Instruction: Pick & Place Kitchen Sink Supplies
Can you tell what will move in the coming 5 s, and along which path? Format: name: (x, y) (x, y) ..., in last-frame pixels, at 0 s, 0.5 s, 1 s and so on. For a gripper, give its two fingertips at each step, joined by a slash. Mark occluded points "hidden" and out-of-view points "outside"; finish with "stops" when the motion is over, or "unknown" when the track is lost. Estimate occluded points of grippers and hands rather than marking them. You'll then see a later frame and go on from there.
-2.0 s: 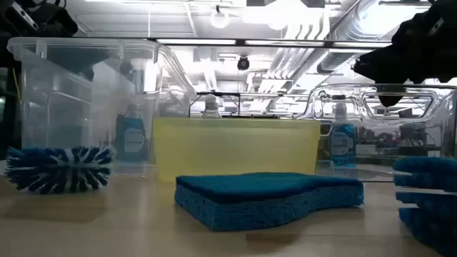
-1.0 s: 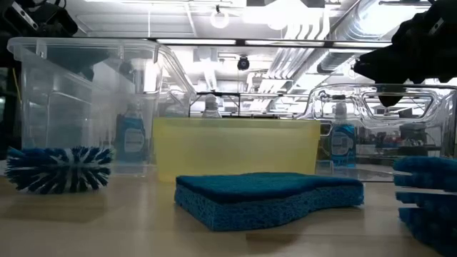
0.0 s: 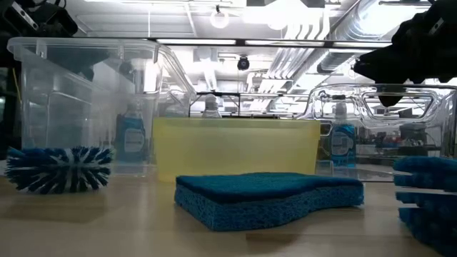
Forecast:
robot's right gripper: (359, 62)/(354, 71) (359, 63)/(354, 71) (359, 63)/(354, 71) (358, 58)/(353, 67) (356, 27)/(354, 35) (352, 47)/(356, 52) (347, 65)/(352, 67) (339, 86)/(353, 89) (337, 101)/(348, 101) (339, 117)/(348, 118) (341, 126)/(348, 125)

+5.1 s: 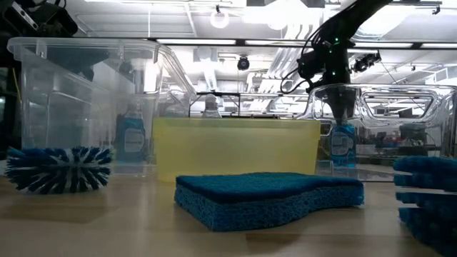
blue dish soap bottle: (343, 137) (343, 137) (332, 108) (313, 75) (287, 67) (255, 82) (259, 113) (259, 119) (259, 126) (258, 130) (258, 130)
robot's right gripper: (341, 125)/(347, 125) (341, 125)/(346, 124) (333, 96)/(337, 96) (315, 55)/(316, 59) (298, 47)/(296, 52) (263, 64)/(262, 69) (264, 94)/(263, 97) (264, 108)/(262, 110) (264, 114)/(262, 115) (268, 111)/(265, 113) (273, 90)/(268, 94)

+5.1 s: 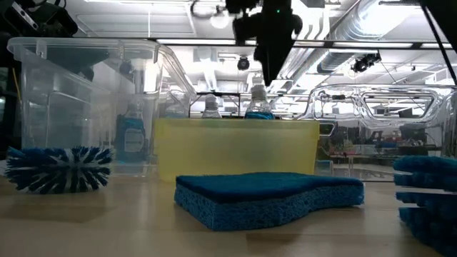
robot's right gripper: (274, 80)/(269, 86) (294, 50)/(291, 60) (307, 22)/(310, 40) (372, 12)/(372, 33) outside outside outside outside outside outside outside

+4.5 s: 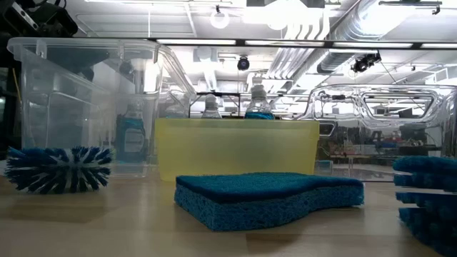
blue dish soap bottle: hidden hidden hidden hidden hidden hidden hidden hidden (302, 9) (272, 34) (251, 69)
robot's right gripper: outside outside outside outside outside outside outside outside outside (284, 3)/(283, 16) (263, 42)/(262, 51)

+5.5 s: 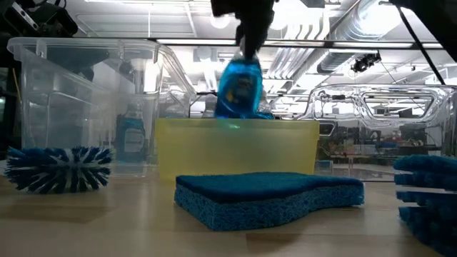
blue dish soap bottle: (241, 86) (256, 109) (262, 124) (262, 126) (261, 129) (256, 131) stops
robot's right gripper: (252, 59)/(251, 65) (265, 81)/(262, 85) (270, 95)/(267, 97) (269, 97)/(266, 99) (271, 96)/(266, 99) (271, 96)/(265, 98) (278, 70)/(273, 75) (259, 54)/(258, 60) (233, 56)/(234, 60) (222, 79)/(224, 80) (221, 90)/(225, 90)

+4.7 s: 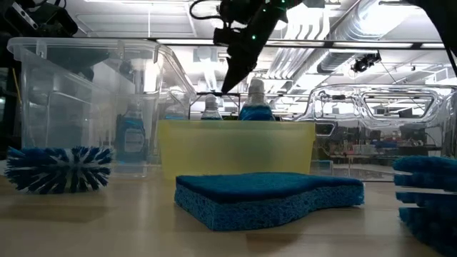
blue dish soap bottle: (211, 132) (211, 132) (211, 132) (211, 132) (211, 132) (211, 132) (211, 132) (210, 125) (212, 102) (215, 69) (223, 39)
robot's right gripper: (223, 90)/(224, 90) (219, 95)/(225, 95) (211, 100)/(220, 101) (205, 106)/(214, 107) (206, 108)/(214, 109) (204, 105)/(210, 106) (205, 109)/(209, 110) (204, 103)/(208, 104) (202, 82)/(207, 84) (209, 45)/(213, 49) (221, 8)/(222, 14)

